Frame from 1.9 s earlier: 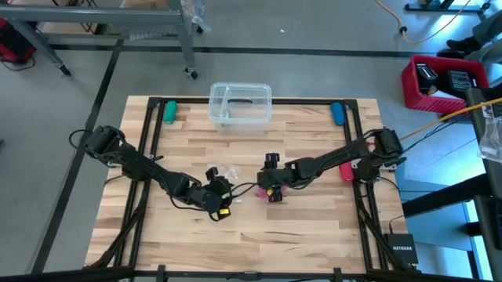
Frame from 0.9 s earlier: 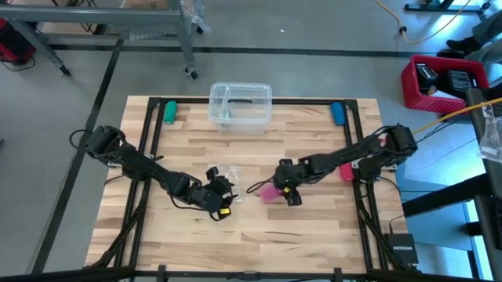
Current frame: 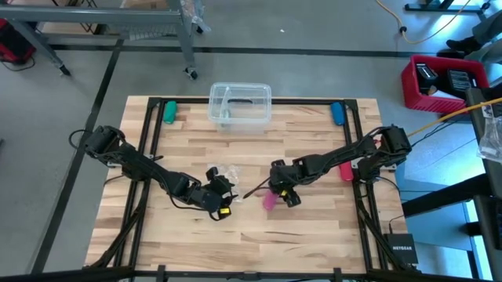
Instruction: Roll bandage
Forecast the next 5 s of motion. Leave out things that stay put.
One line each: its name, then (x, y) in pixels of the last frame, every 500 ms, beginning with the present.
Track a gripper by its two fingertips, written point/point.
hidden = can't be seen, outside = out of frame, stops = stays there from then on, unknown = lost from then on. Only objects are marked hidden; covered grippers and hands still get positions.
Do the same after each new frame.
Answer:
pink bandage roll: (271, 198) (267, 197) (265, 194) (265, 194) (264, 194) (268, 193) (274, 190) (281, 188) hidden hidden (281, 187)
clear plastic bag: (225, 183) (225, 183) (225, 183) (225, 183) (225, 183) (225, 183) (225, 183) (225, 183) (225, 182) (225, 183) (232, 192)
robot's left gripper: (235, 186)/(238, 195) (235, 186)/(238, 195) (235, 186)/(238, 195) (235, 186)/(238, 195) (235, 186)/(238, 195) (235, 186)/(238, 195) (237, 187)/(239, 196) (232, 196)/(233, 206) (230, 192)/(231, 199) (230, 196)/(230, 196) (236, 203)/(236, 203)
robot's right gripper: (278, 197)/(273, 182) (278, 194)/(269, 181) (275, 194)/(265, 183) (273, 195)/(265, 183) (272, 197)/(267, 189) (275, 193)/(271, 186) (298, 188)/(294, 175) (272, 201)/(268, 185) (254, 201)/(252, 185) (251, 204)/(250, 188) (258, 205)/(254, 188)

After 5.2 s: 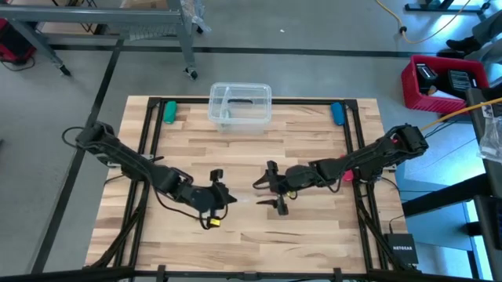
robot's left gripper: (236, 200)/(236, 200) (236, 196)/(236, 196) (237, 196)/(237, 196) (241, 191)/(242, 194) (249, 185)/(250, 194) (249, 187)/(250, 193) (247, 188)/(248, 192) (246, 187)/(247, 192) (247, 188)/(247, 190) (243, 193)/(243, 194) (234, 196)/(234, 198)
robot's right gripper: (257, 204)/(253, 187) (251, 205)/(249, 192) (245, 200)/(244, 194) (244, 195)/(244, 194) stops

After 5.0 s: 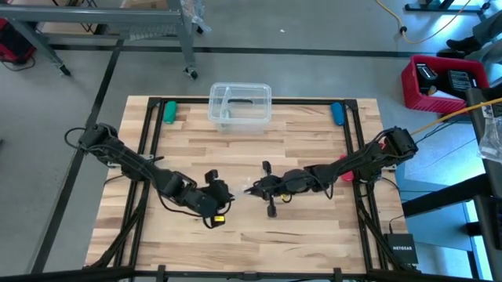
robot's left gripper: (234, 196)/(234, 198) (219, 196)/(220, 198) (219, 196)/(220, 202) (231, 190)/(233, 200) (233, 186)/(234, 196) (233, 186)/(235, 196) (230, 188)/(232, 198) stops

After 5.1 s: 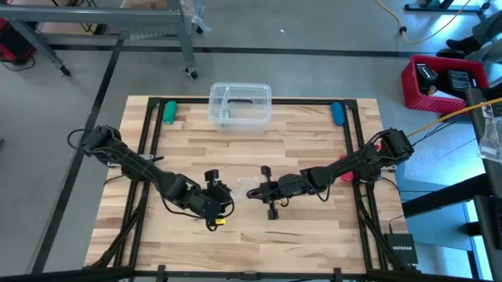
clear plastic bag: (243, 190) (243, 190) (244, 191) (244, 191) (244, 189) (242, 184) (240, 176) (238, 172) (239, 175) stops
robot's left gripper: (231, 190)/(232, 200) (231, 190)/(232, 200) (231, 188)/(233, 198) (235, 191)/(236, 201) (233, 187)/(233, 188) (236, 179)/(236, 180) (237, 180)/(237, 180) (236, 170)/(236, 170) (242, 171)/(242, 171) (239, 169)/(239, 169) (235, 171)/(235, 171)
robot's right gripper: (247, 196)/(247, 196) (247, 197)/(247, 197) (247, 197)/(247, 197) (246, 202)/(246, 202) (257, 187)/(257, 182) (244, 197)/(243, 188) (238, 192)/(236, 185) (245, 191)/(243, 184) (237, 200)/(235, 192) (238, 198)/(237, 190) (240, 197)/(239, 188)

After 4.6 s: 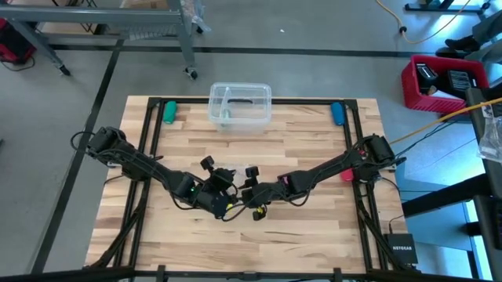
pink bandage roll: (281, 187) hidden hidden (281, 187) (279, 186) hidden hidden hidden (249, 198) (249, 201) (249, 204)
clear plastic bag: (241, 177) (242, 177) (242, 177) (242, 177) (242, 177) (242, 177) (244, 181) (246, 185) (248, 189) stops
robot's left gripper: (236, 170)/(236, 170) (235, 171)/(235, 171) (235, 171)/(235, 171) (235, 171)/(235, 171) (235, 171)/(235, 172) (236, 172)/(236, 172) (236, 172)/(236, 172) (236, 173)/(236, 173) (245, 183)/(245, 183) (249, 187)/(249, 187) (250, 180)/(250, 180)
robot's right gripper: (238, 198)/(237, 189) (244, 199)/(242, 187) (288, 188)/(287, 172) (294, 187)/(293, 174) (279, 195)/(278, 182) (276, 194)/(273, 179) (277, 195)/(275, 184) (270, 196)/(268, 189) (243, 208)/(241, 200) (244, 217)/(241, 209) (244, 214)/(241, 208)

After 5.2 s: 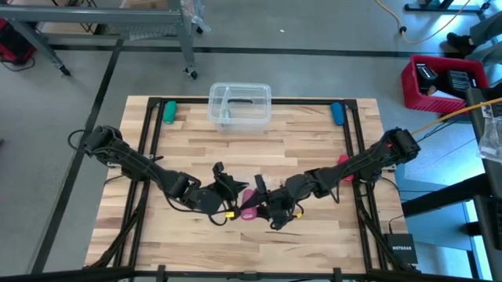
pink bandage roll: (249, 204) (248, 210) (249, 195) (254, 184) (256, 179) (253, 190) (253, 194) stops
clear plastic bag: (251, 187) (251, 185) (246, 172) (249, 168) (253, 164) (252, 179) (251, 186) (251, 193) stops
robot's left gripper: (250, 180)/(250, 180) (251, 178)/(251, 179) (250, 188)/(250, 189) (250, 184)/(250, 184) (249, 179)/(249, 179) (249, 187)/(249, 187) (247, 193)/(248, 198) (238, 199)/(239, 206) (242, 197)/(243, 204) (243, 195)/(243, 196) (247, 200)/(247, 201)
robot's right gripper: (243, 215)/(240, 208) (245, 226)/(241, 220) (241, 200)/(240, 194) (247, 186)/(246, 180) (250, 177)/(250, 170) (249, 194)/(248, 187) (252, 204)/(250, 197) (250, 202)/(249, 195) (250, 201)/(249, 194) (250, 200)/(249, 193) (253, 196)/(252, 190)

